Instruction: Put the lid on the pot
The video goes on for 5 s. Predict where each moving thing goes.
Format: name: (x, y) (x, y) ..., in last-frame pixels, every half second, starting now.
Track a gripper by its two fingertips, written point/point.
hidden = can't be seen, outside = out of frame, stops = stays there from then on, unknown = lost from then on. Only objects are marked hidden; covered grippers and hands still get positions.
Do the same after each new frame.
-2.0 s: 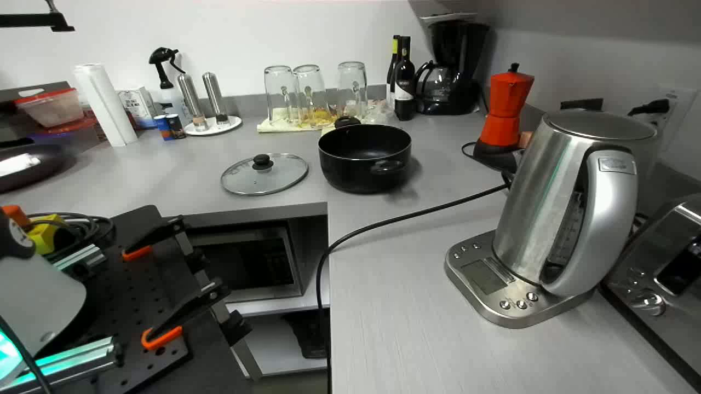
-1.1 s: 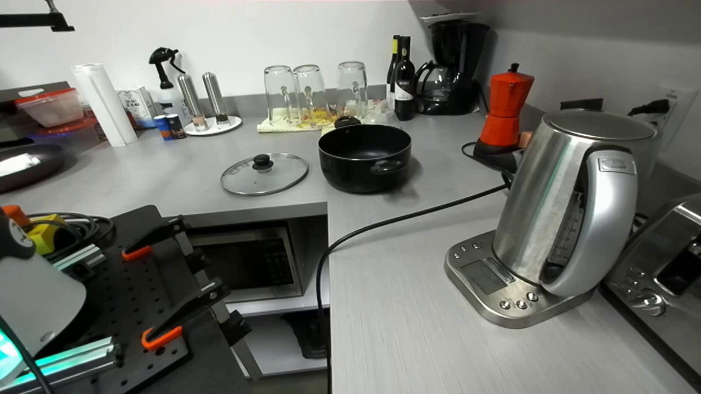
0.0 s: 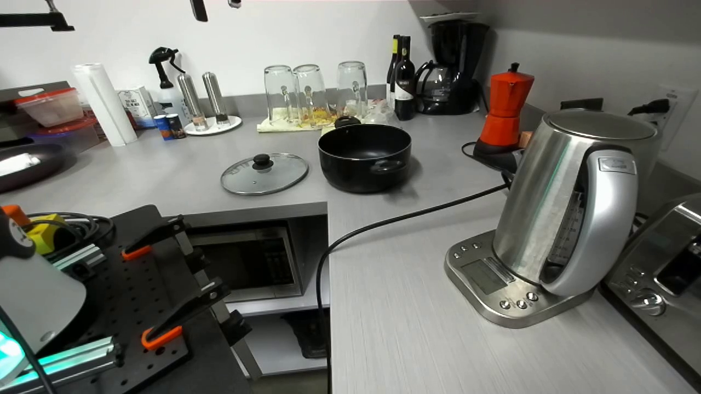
gripper: (237, 8)/(206, 22) (246, 37)/(211, 53) (253, 63)/(219, 75) (264, 98)/(230, 104) (259, 129)/(225, 131) (257, 145)/(224, 147) (266, 155)/(234, 156) (270, 157)/(238, 158) (268, 161)/(245, 162) (265, 162)/(248, 163) (259, 154)/(242, 155)

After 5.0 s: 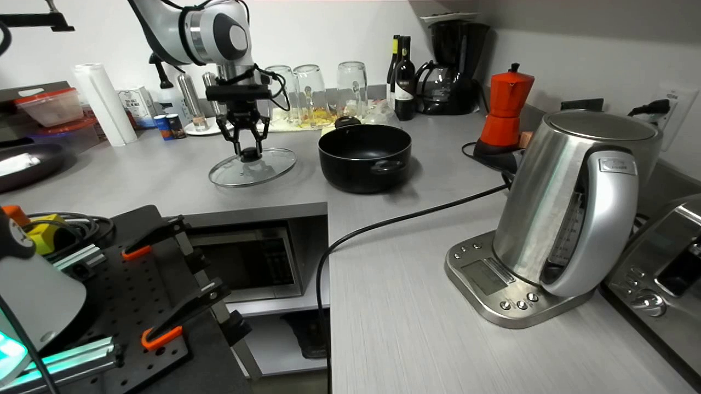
glass lid with black knob: (253, 167) (250, 145) (273, 137) (300, 127) (327, 117) (353, 109) (359, 116) (365, 122) (366, 128) (366, 131) (367, 133)
gripper: (259, 154)/(242, 155) (254, 130)/(237, 132) (276, 123)/(259, 124) (306, 113)/(288, 113) (335, 101)/(317, 101) (359, 93)/(341, 93) (371, 97)/(353, 96) (374, 108)/(357, 106) (372, 117)/(355, 115) (373, 119)/(357, 116) (374, 124)/(357, 121)

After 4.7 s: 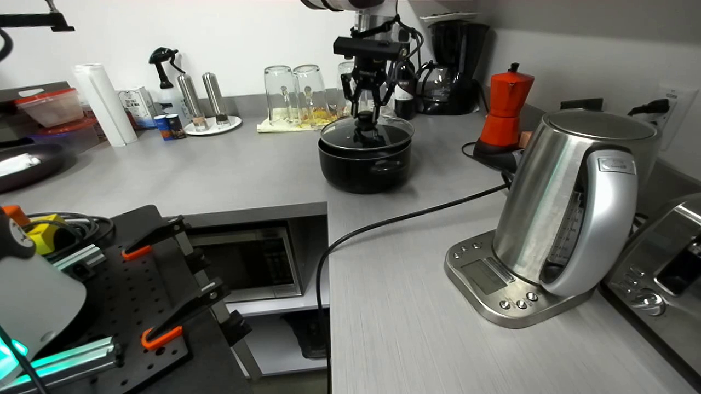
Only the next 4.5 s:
glass lid with black knob: (367, 132) (367, 134) (367, 136) (364, 138) (360, 139) (356, 140) (354, 141) (358, 142) stops
gripper: (374, 121)/(357, 119) (374, 124)/(357, 121) (373, 125)/(356, 122) (371, 128)/(354, 124) (368, 129)/(351, 125) (363, 130)/(346, 126) (360, 129)/(343, 126) (365, 132)/(348, 128) (367, 131)/(350, 129) (382, 115)/(349, 112)

